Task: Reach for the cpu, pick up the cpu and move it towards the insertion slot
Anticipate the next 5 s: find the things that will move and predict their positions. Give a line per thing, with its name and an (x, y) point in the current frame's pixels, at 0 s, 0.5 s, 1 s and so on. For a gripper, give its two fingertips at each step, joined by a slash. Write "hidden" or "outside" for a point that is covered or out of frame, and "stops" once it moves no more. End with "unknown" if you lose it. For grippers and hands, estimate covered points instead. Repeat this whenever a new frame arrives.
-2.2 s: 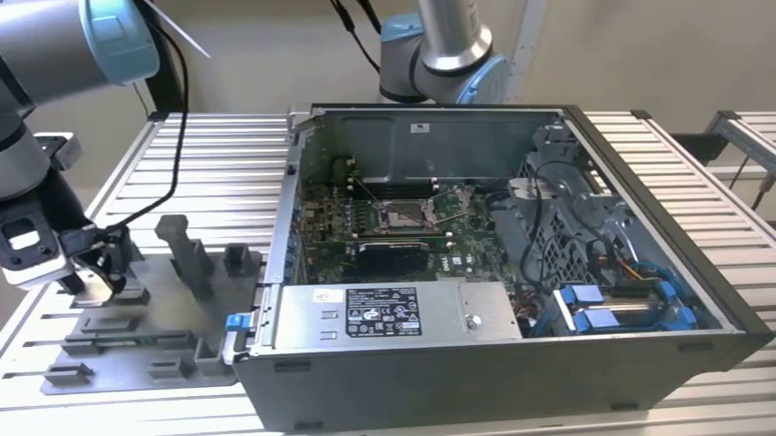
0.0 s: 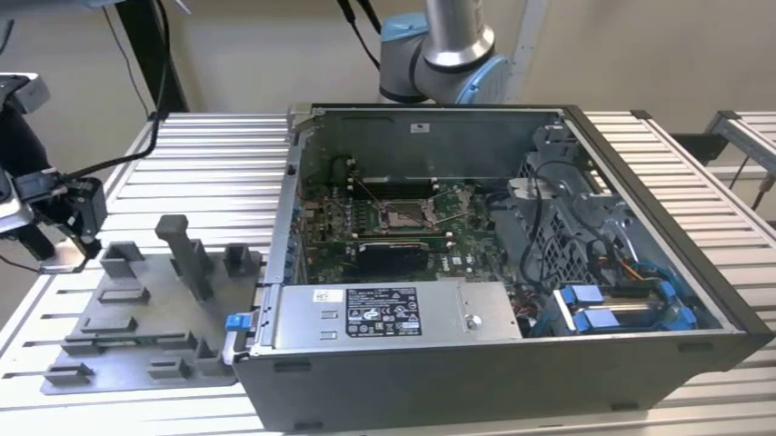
square silver CPU: (64, 257) (55, 246) (47, 236) (35, 223) (24, 212) (33, 207) (52, 204) (75, 203) (99, 201) (122, 200) (145, 199)
gripper: (67, 253)/(67, 253) (60, 244)/(60, 244) (52, 233)/(52, 233) (43, 220)/(43, 220) (33, 206)/(33, 206) (39, 202)/(39, 202) (59, 200)/(59, 200) (82, 199)/(82, 199) (106, 198)/(106, 198) (128, 198)/(128, 198) (150, 197)/(150, 197)

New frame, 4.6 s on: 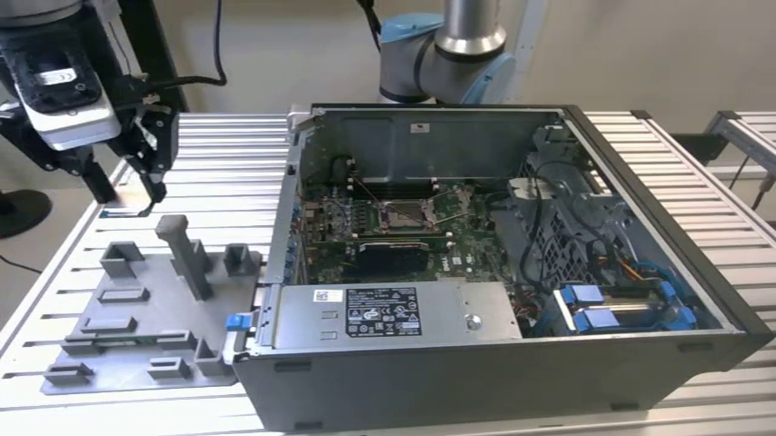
square silver CPU: (126, 200) (150, 199) (175, 198) (199, 198) (220, 197) (246, 196) (269, 194) (291, 193) (314, 192) (336, 191) (357, 189)
gripper: (132, 198)/(132, 198) (155, 197)/(155, 197) (179, 197)/(179, 197) (202, 196)/(202, 196) (225, 196)/(225, 196) (247, 195)/(247, 195) (270, 194)/(270, 194) (292, 193)/(292, 193) (314, 192)/(314, 192) (335, 191)/(335, 191) (356, 190)/(356, 190)

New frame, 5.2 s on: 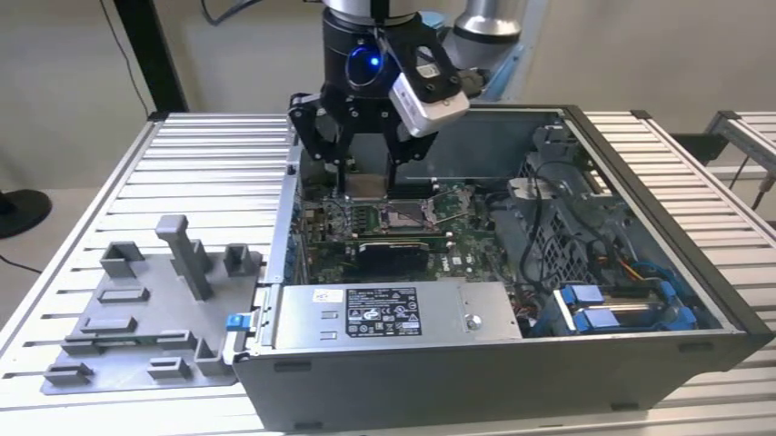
square silver CPU: (365, 189) (385, 188) (404, 185) (423, 180) (429, 174) (428, 166) (426, 156) (424, 146) (421, 137) (419, 130) (417, 125)
gripper: (364, 189)/(364, 189) (383, 188)/(383, 188) (400, 186)/(400, 186) (423, 182)/(423, 182) (428, 177)/(428, 177) (426, 168)/(426, 168) (424, 159)/(424, 159) (421, 149)/(421, 149) (419, 139)/(419, 139) (416, 129)/(416, 129) (415, 125)/(415, 125)

